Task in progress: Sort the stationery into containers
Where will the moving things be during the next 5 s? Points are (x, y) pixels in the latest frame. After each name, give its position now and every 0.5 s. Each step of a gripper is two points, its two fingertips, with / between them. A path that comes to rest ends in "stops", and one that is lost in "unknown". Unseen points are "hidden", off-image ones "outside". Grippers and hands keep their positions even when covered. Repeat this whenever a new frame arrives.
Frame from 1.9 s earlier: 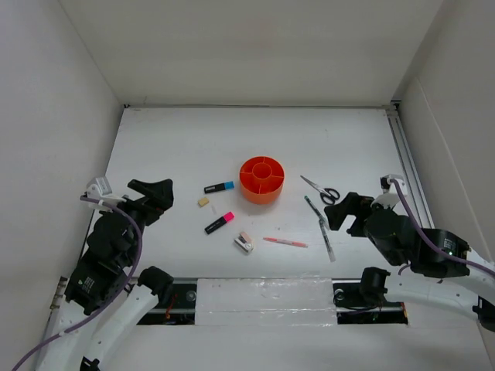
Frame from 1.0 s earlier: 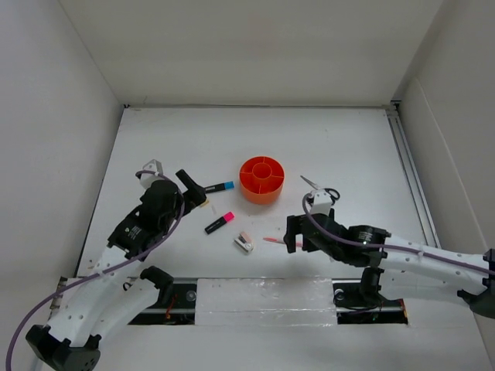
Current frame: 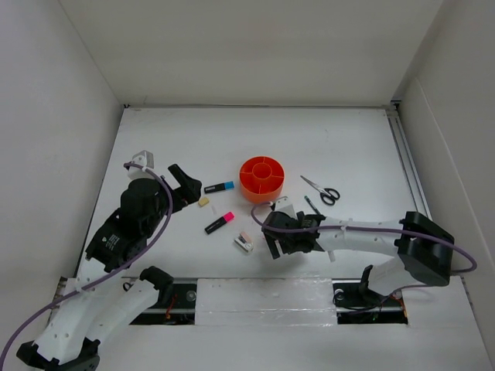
pink pen: hidden (285, 242) (285, 243) (282, 247) (277, 251) (276, 254) (281, 260) (290, 240) (294, 237) (292, 239) (291, 240)
robot's left gripper: (173, 193)/(200, 182) (174, 193)/(201, 183) (173, 193)/(200, 183) (173, 193)/(200, 184) (173, 193)/(199, 184) (172, 193)/(199, 184) (177, 196)/(202, 184) (192, 205)/(216, 192) (204, 210)/(221, 201) (207, 215)/(220, 208) (211, 210)/(220, 205)
robot's right gripper: (277, 249)/(300, 239) (274, 245)/(296, 236) (274, 248)/(292, 240) (277, 250)/(285, 247) (274, 253)/(278, 251) (272, 256)/(272, 256) (283, 260)/(283, 260) (291, 238)/(291, 238) (294, 232)/(294, 232) (291, 236)/(291, 236) (290, 237)/(290, 237)

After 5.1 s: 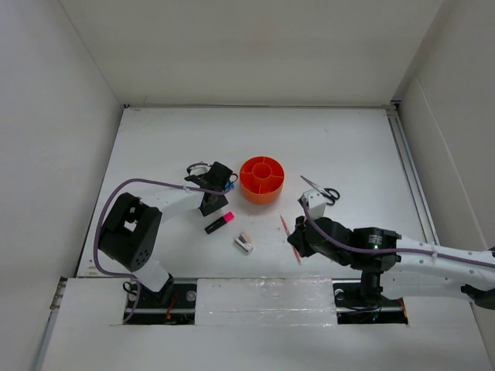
pink pen: (291, 240) (289, 243) (284, 243) (265, 242) (241, 239) (228, 230) (227, 225) (225, 219) (225, 216) (225, 214) (228, 211)
clear pen cap: hidden hidden (218, 211) hidden (217, 181) (217, 183) (217, 184) (217, 184) (218, 185) (219, 186) (223, 185)
robot's left gripper: (211, 210)/(219, 206) (214, 208)/(215, 207) (216, 208)/(216, 207) (216, 175)/(217, 175) (216, 182)/(216, 182) (217, 183)/(218, 183) (216, 183)/(217, 183) (217, 183)/(217, 183) (218, 185)/(219, 185) (219, 186)/(220, 186) (223, 186)/(224, 186)
robot's right gripper: (290, 237)/(290, 237) (289, 240)/(289, 240) (287, 240)/(287, 240) (264, 243)/(264, 243) (236, 238)/(236, 238) (227, 224)/(227, 224) (226, 222)/(226, 222) (226, 217)/(226, 217) (224, 214)/(224, 214) (224, 212)/(224, 212) (228, 210)/(228, 210)

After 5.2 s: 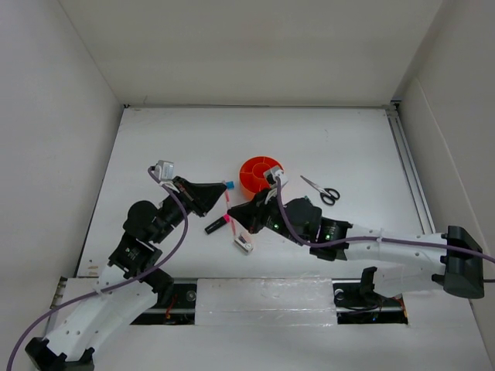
pink pen: (230, 210) (231, 206) (229, 202) (229, 200) (228, 198) (228, 196) (228, 197) (227, 197) (226, 187) (240, 170) (259, 151)
clear pen cap: (224, 185) (226, 182) (224, 178) (223, 175) (222, 173) (221, 171) (222, 171) (221, 172) (221, 162) (239, 147) (260, 132)
robot's left gripper: (225, 185)/(225, 185) (227, 182)/(227, 182) (224, 178)/(225, 178) (223, 174)/(223, 174) (222, 172)/(223, 172) (222, 172)/(223, 172) (223, 172)/(223, 172) (223, 173)/(224, 173) (212, 178)/(225, 180) (173, 164)/(195, 155) (174, 189)/(202, 180)
robot's right gripper: (230, 207)/(230, 207) (232, 204)/(232, 204) (229, 199)/(229, 199) (229, 194)/(229, 194) (229, 192)/(229, 192) (228, 192)/(228, 192) (229, 192)/(229, 192) (227, 194)/(227, 194) (225, 185)/(225, 185) (236, 176)/(236, 176) (264, 144)/(265, 144)

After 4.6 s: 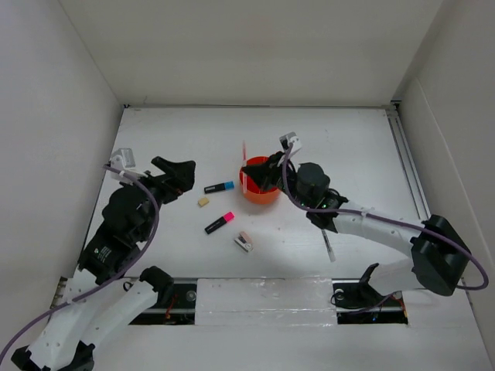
pink pen: (244, 167) (264, 146) (262, 151) (263, 164) (260, 168) stops
clear pen cap: (244, 145) (264, 128) (261, 134) (262, 147) (258, 154) stops
robot's left gripper: (170, 173)/(194, 162) (176, 189)/(203, 181) (180, 188)/(208, 183) (182, 188)/(210, 183) (183, 188)/(210, 184) (180, 188)/(207, 183) (155, 195)/(180, 180) (157, 195)/(182, 181) (162, 193)/(188, 181) (162, 192)/(189, 181) (166, 191)/(192, 182)
robot's right gripper: (245, 166)/(245, 166) (263, 145)/(264, 145) (262, 149)/(262, 149) (263, 166)/(263, 166) (260, 170)/(266, 164) (255, 170)/(269, 154) (242, 178)/(269, 175) (295, 191)/(316, 196) (300, 202)/(320, 207) (299, 202)/(314, 205) (294, 203)/(311, 205)

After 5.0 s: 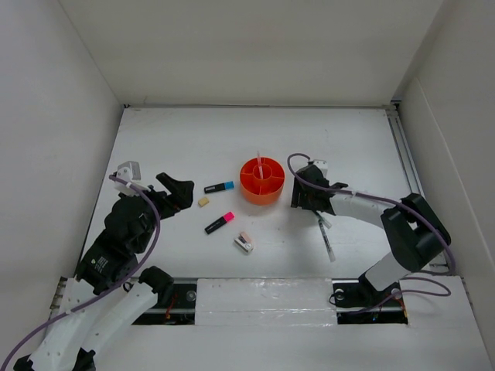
green pen: (318, 213) (313, 214) (295, 223) (295, 225) (302, 213) (293, 164) (279, 140) (266, 143) (261, 152) (261, 163) (258, 173)
black pen: (326, 240) (324, 241) (301, 265) (297, 271) stops
robot's left gripper: (166, 191)/(193, 182) (170, 190)/(197, 183) (172, 191)/(198, 185) (171, 191)/(197, 185) (169, 190)/(196, 184) (174, 190)/(199, 186) (174, 189)/(200, 186) (176, 189)/(202, 187) (179, 190)/(205, 188) stops
robot's right gripper: (294, 203)/(311, 205) (293, 208)/(304, 209) (293, 210)/(295, 210) (294, 211)/(296, 211) (303, 199)/(305, 199) (295, 142)/(297, 142) (280, 116)/(282, 116) (265, 124)/(267, 124) (260, 135)/(261, 134) (258, 150)/(260, 149) (255, 157)/(268, 148)

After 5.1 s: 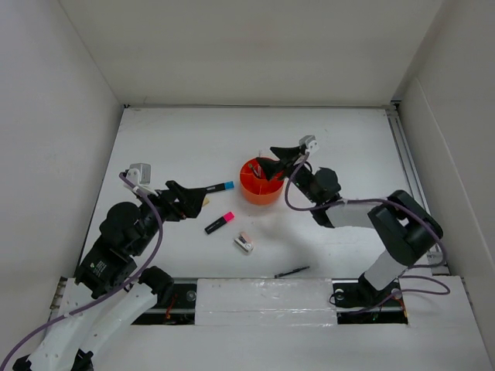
black pen: (296, 271) (296, 271) (296, 271) (296, 271) (296, 271) (296, 271) (296, 271) (296, 271) (296, 264) (292, 254) hidden
robot's left gripper: (180, 189)/(206, 188) (231, 205)/(256, 214) (282, 242)/(304, 265) (291, 254)/(305, 275) (299, 259)/(308, 274) (301, 263)/(306, 271) (301, 263)/(306, 272) (298, 263)/(303, 271) (302, 267)/(302, 268) (298, 220)/(299, 220) (274, 125)/(276, 125)
robot's right gripper: (257, 157)/(270, 147) (340, 130)/(364, 123) (368, 167)/(391, 163) (370, 184)/(390, 176) (372, 190)/(391, 180) (374, 191)/(393, 181) (374, 191)/(394, 181) (374, 191)/(394, 181) (376, 192)/(395, 182) (385, 194)/(403, 184) (380, 188)/(400, 180)

